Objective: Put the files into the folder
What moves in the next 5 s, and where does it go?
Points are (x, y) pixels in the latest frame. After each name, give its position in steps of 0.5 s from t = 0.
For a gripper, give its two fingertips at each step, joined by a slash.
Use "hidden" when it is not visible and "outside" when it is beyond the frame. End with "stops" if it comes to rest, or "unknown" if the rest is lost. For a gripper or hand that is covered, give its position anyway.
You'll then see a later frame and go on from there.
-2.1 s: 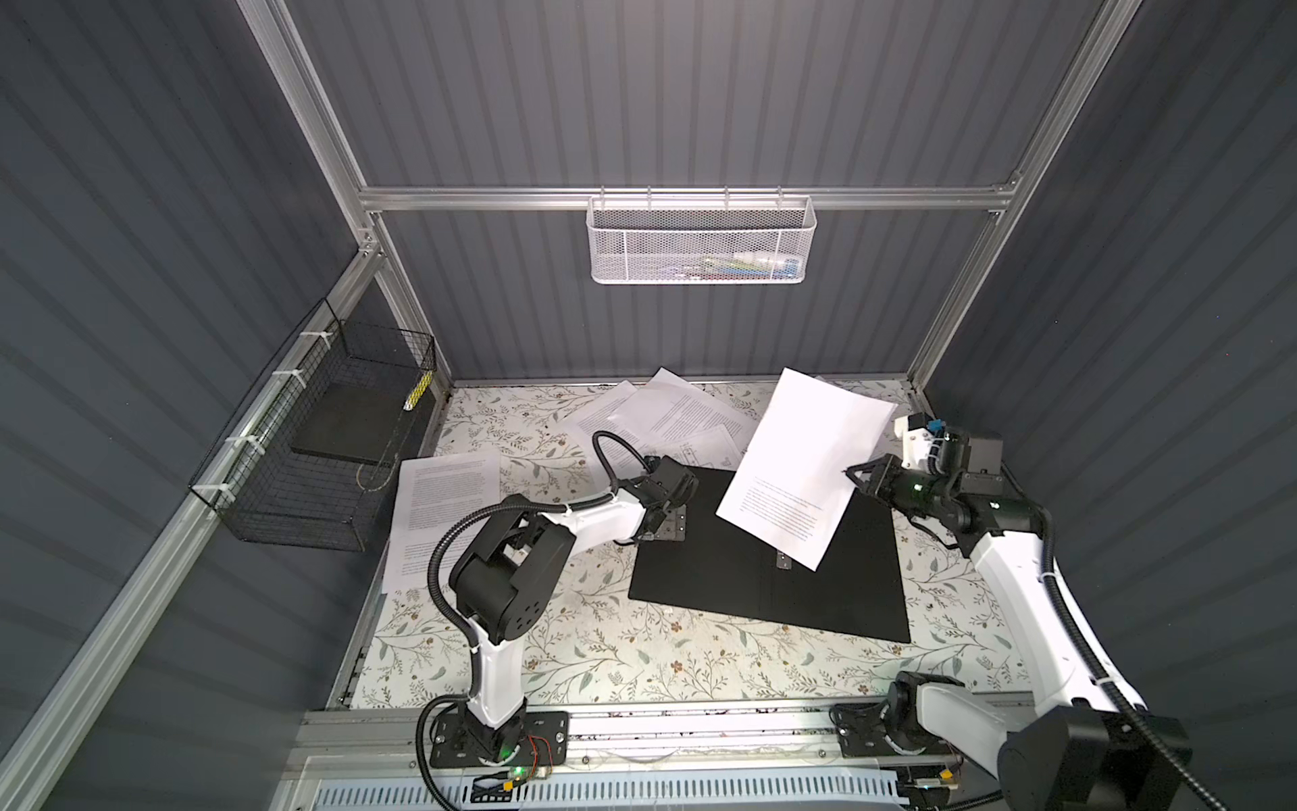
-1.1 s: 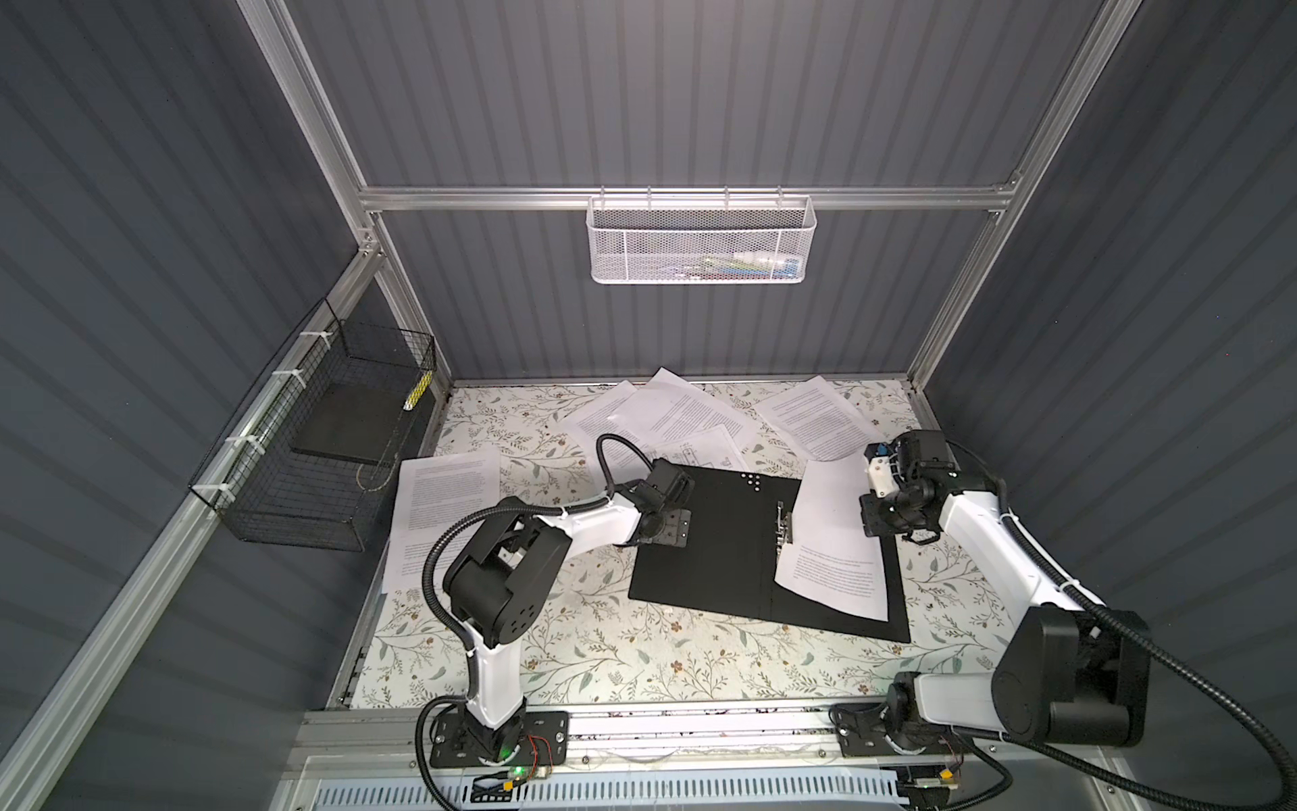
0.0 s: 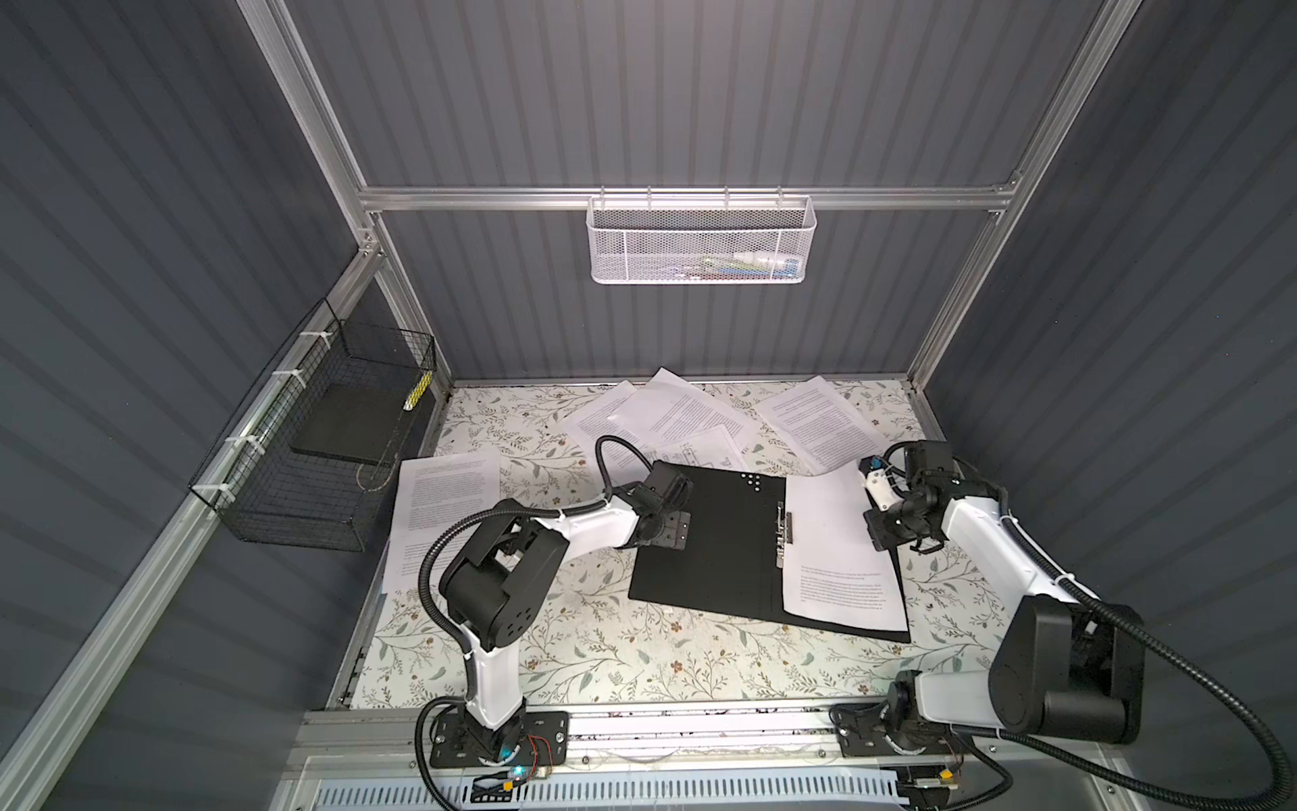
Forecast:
robot's left gripper: (637, 525)/(680, 533) (637, 525)/(680, 533) (637, 525)/(680, 533) (638, 525)/(680, 533) (638, 525)/(680, 533) (638, 525)/(680, 533) (637, 526)/(683, 536) (623, 521)/(669, 521) (619, 540)/(664, 537) (611, 544)/(656, 536) (550, 535)/(599, 521)
robot's right gripper: (872, 531)/(874, 531) (867, 528)/(869, 527) (866, 535)/(868, 534) (866, 534)/(869, 533) (862, 536)/(882, 530) (858, 522)/(908, 514) (903, 496)/(949, 527) (875, 502)/(905, 540) (877, 500)/(901, 540) (860, 496)/(880, 534) (840, 491)/(865, 527)

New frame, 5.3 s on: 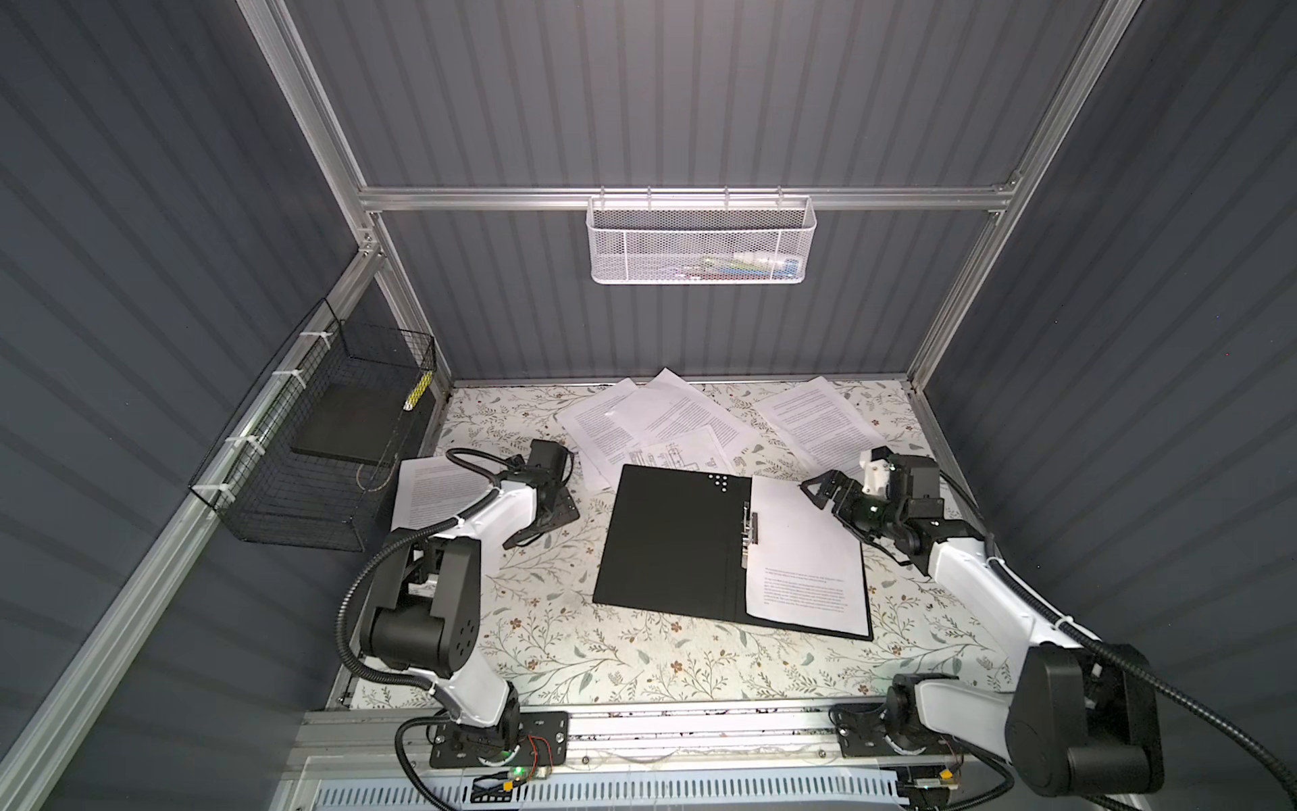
sheet full of text: (444, 521) (445, 521) (479, 519) (533, 514) (553, 513) (553, 513) (553, 513) (554, 510) (555, 507) (555, 506) (549, 488)
robot's left gripper: (513, 534)/(559, 514) (484, 528)/(526, 504) (509, 514)/(549, 490) (601, 503)/(643, 489) (537, 503)/(581, 479) (498, 547)/(536, 516) (503, 547)/(538, 517) (505, 545)/(540, 514) (526, 533)/(557, 503) (526, 525)/(551, 496) (525, 511)/(525, 510)
robot's right gripper: (804, 485)/(835, 511) (774, 507)/(803, 526) (770, 504)/(797, 522) (763, 507)/(789, 525) (724, 510)/(752, 521) (670, 514)/(689, 515) (609, 527)/(616, 525) (603, 530)/(609, 529) (600, 532)/(605, 531) (597, 537)/(601, 536) (593, 540)/(598, 539)

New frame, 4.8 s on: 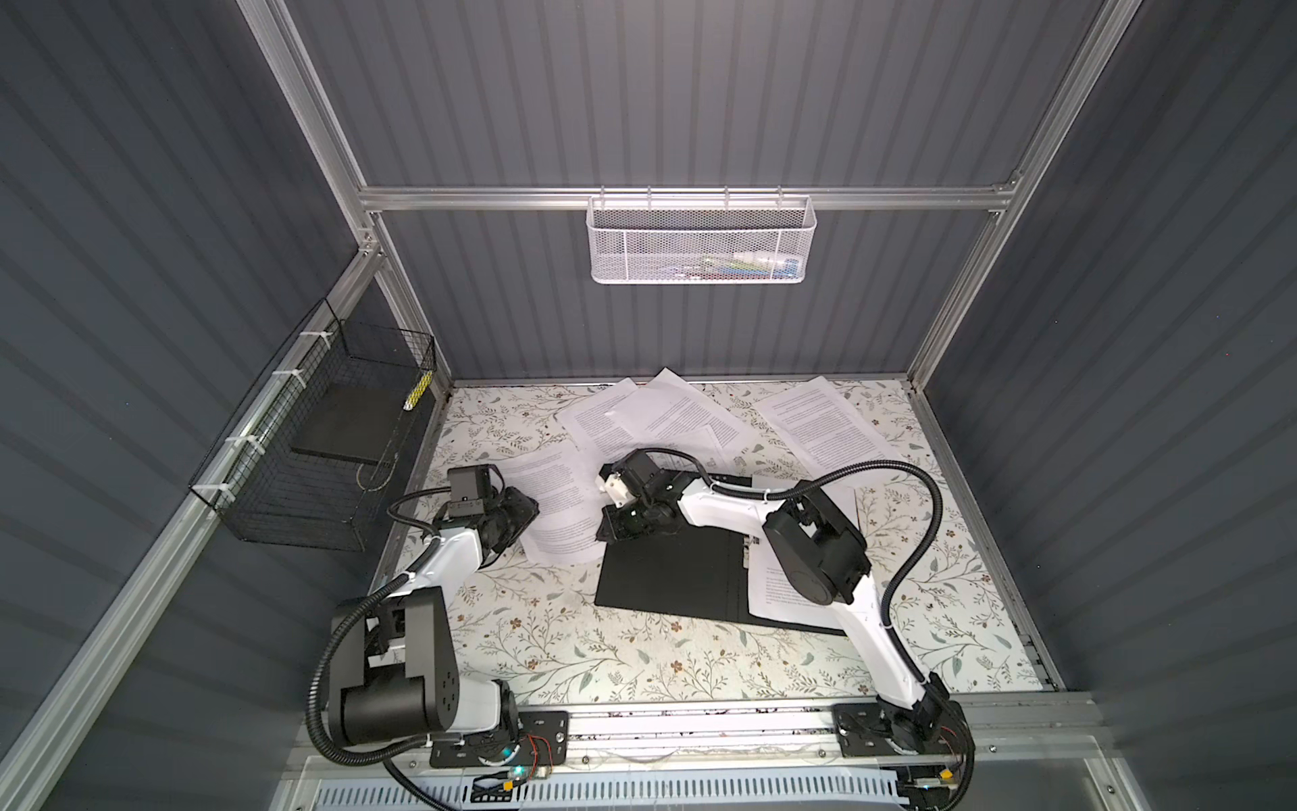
sheet full of text: (555, 505) (539, 463) (597, 435) (649, 425) (662, 421) (676, 417) (697, 423) (723, 436) (784, 521) (804, 535) (809, 540)
robot's left gripper: (522, 520)/(536, 503) (518, 481)/(518, 481) (600, 407)/(601, 407) (711, 411)/(711, 411) (662, 401)/(662, 401) (646, 413)/(647, 412) (639, 422)/(639, 422) (616, 454)/(641, 441) (631, 500)/(660, 493) (630, 522)/(662, 518) (640, 518)/(672, 515)
robot's right gripper: (595, 539)/(599, 538) (596, 515)/(613, 512) (683, 466)/(707, 472) (733, 441)/(747, 459) (723, 415)/(720, 429) (715, 411)/(711, 418) (711, 424)/(710, 427) (750, 430)/(750, 430) (809, 504)/(810, 504) (836, 524)/(837, 525) (845, 531)/(846, 531)

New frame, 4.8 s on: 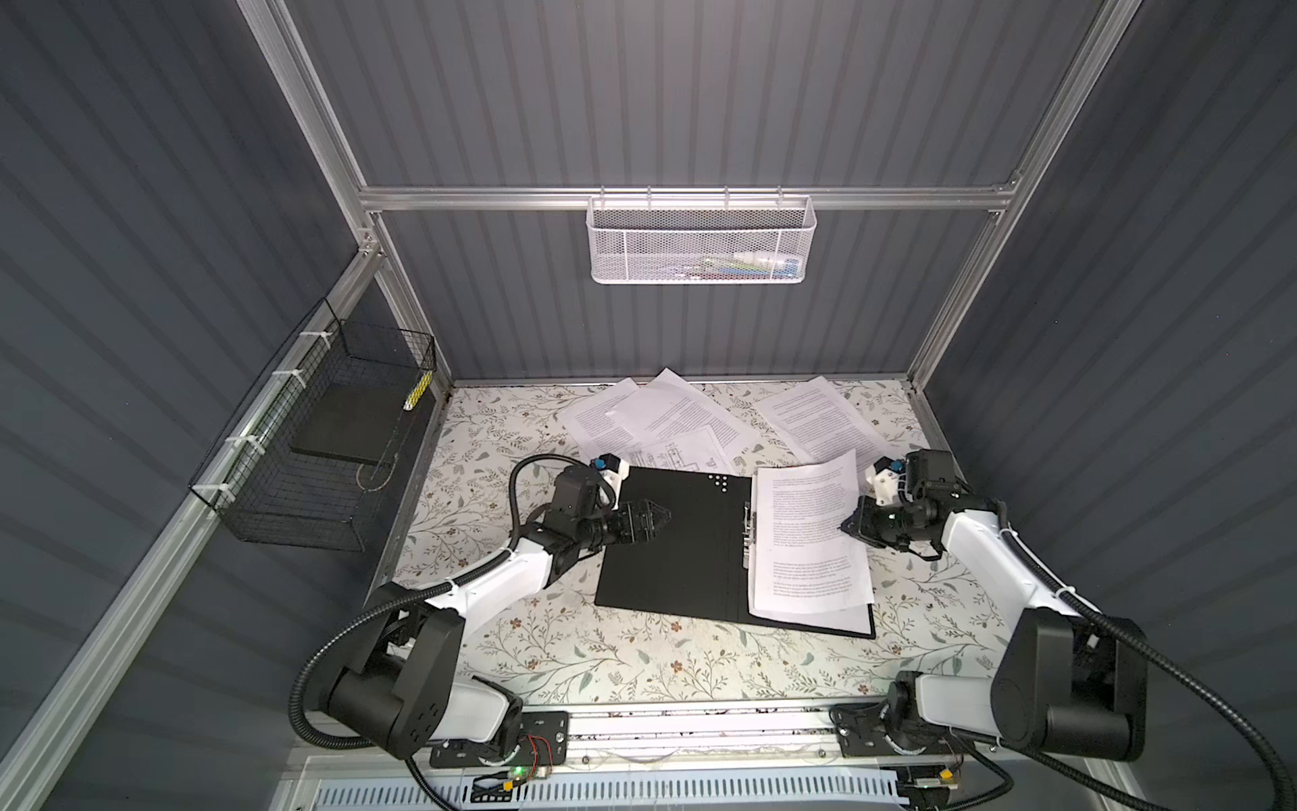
robot's right gripper: (842, 527)/(844, 528) (844, 534)/(845, 535) (841, 532)/(843, 532) (838, 533)/(839, 534) (835, 536)/(837, 537) (831, 537)/(837, 541) (820, 531)/(860, 552) (839, 489)/(882, 513) (782, 463)/(801, 472) (756, 458)/(774, 467) (744, 461)/(763, 470)

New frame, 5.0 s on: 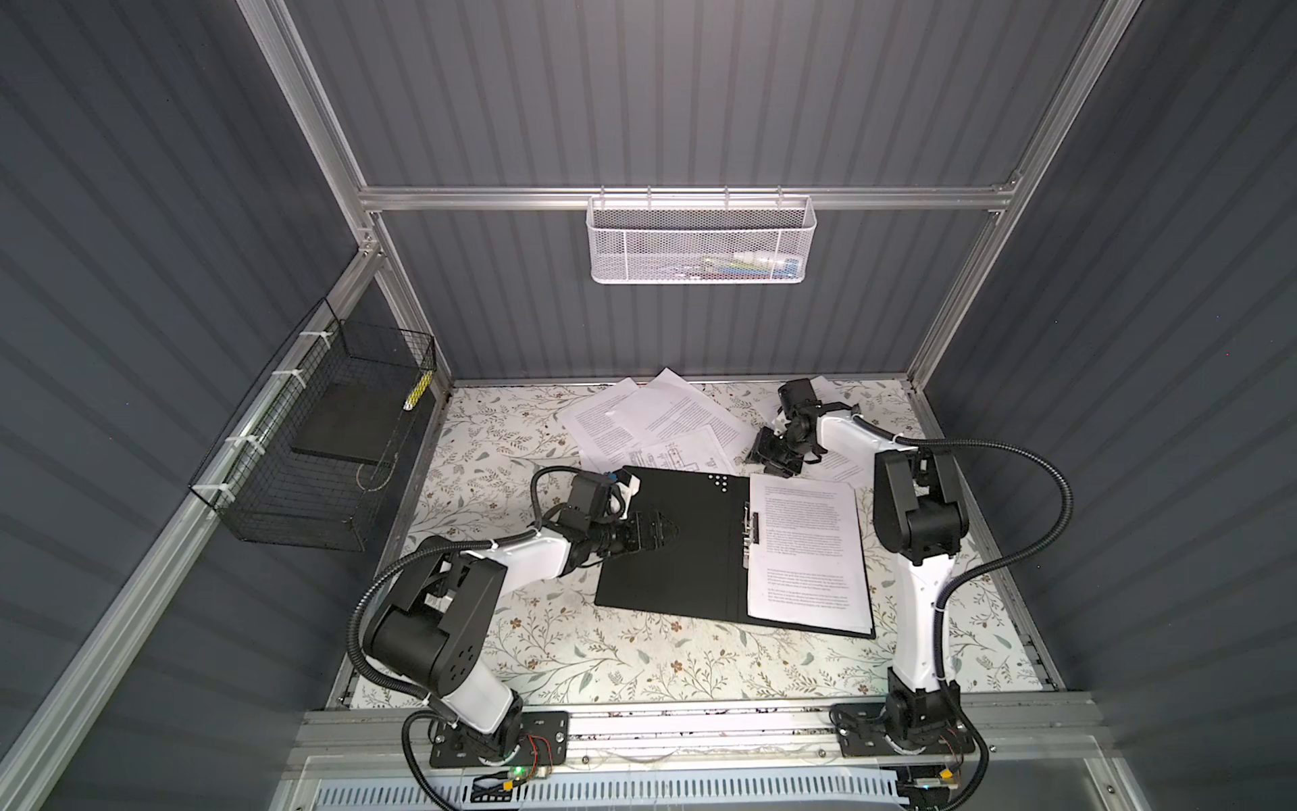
black folder: (738, 551) (738, 551) (738, 551) (738, 551) (736, 551) (727, 553) (711, 569) (705, 577) stops
sheet full of text: (807, 551) (807, 551) (807, 551) (807, 551) (805, 551) (796, 552) (785, 566) stops
robot's left gripper: (644, 540)/(679, 532) (644, 540)/(679, 532) (636, 532)/(673, 526) (595, 520)/(637, 510) (598, 542)/(640, 532) (601, 545)/(643, 535) (577, 585)/(623, 570) (565, 522)/(613, 503) (566, 497)/(601, 474) (576, 488)/(605, 469) (585, 487)/(612, 469)
robot's right gripper: (744, 461)/(763, 470) (738, 463)/(756, 473) (755, 450)/(784, 467) (834, 501)/(866, 535) (844, 517)/(871, 555) (833, 513)/(854, 547) (814, 524)/(836, 555) (829, 490)/(855, 522) (780, 483)/(804, 504) (685, 500)/(699, 504) (662, 524)/(673, 526)

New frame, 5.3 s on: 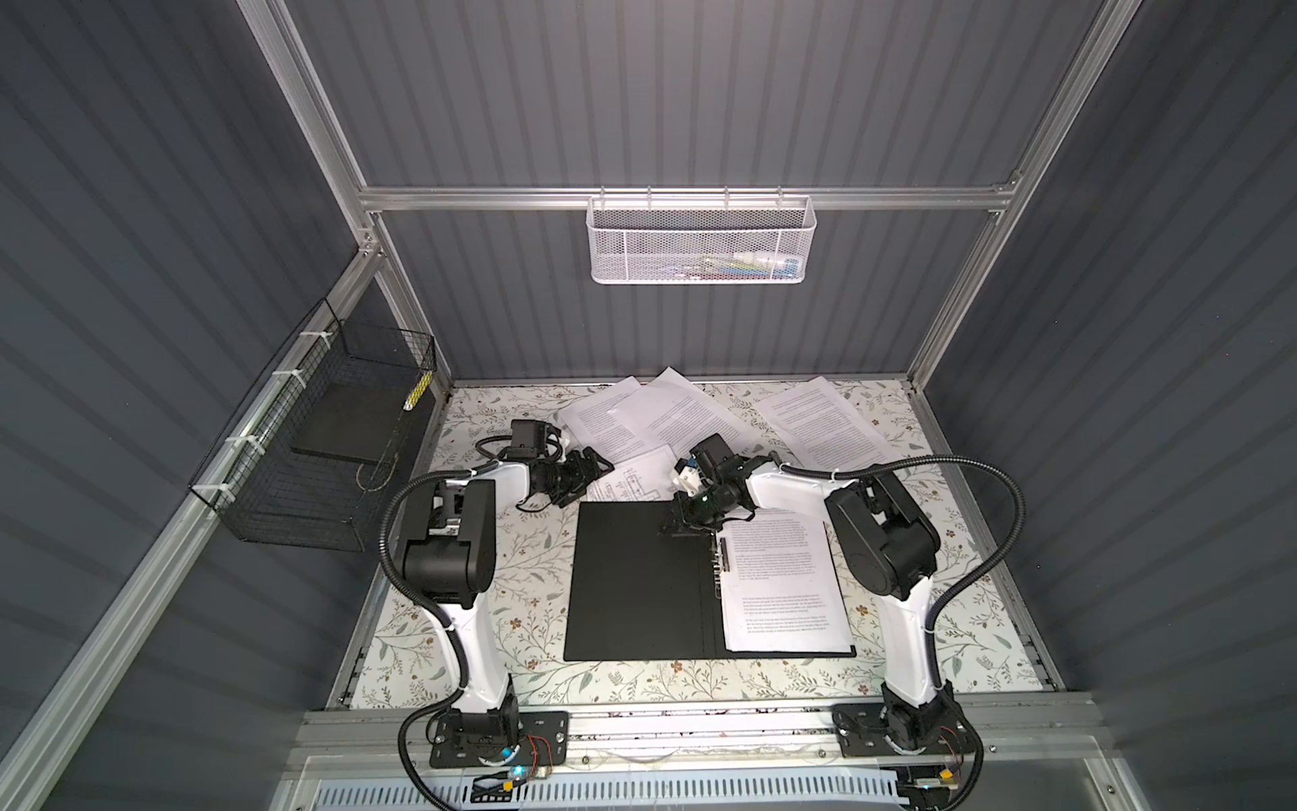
sheet with technical drawings: (642, 491) (642, 492) (640, 495) (640, 495) (632, 472) (616, 429) (637, 431) (676, 443) (725, 435) (755, 449) (757, 496)
robot's left gripper: (590, 489)/(614, 468) (589, 501)/(613, 479) (587, 489)/(607, 475) (588, 493)/(599, 487) (588, 481)/(588, 480) (558, 401)/(559, 401) (594, 385)/(595, 385) (687, 387)/(687, 387) (744, 379)/(744, 379) (729, 360)/(729, 360) (770, 401)/(770, 401)
robot's right gripper: (659, 532)/(669, 533) (654, 533)/(662, 535) (649, 534)/(657, 536) (645, 533)/(652, 536) (642, 530)/(653, 534) (673, 474)/(690, 483) (724, 487)/(749, 495) (733, 455)/(753, 458) (755, 427)/(758, 417) (743, 421)/(735, 400) (791, 399)/(792, 394)

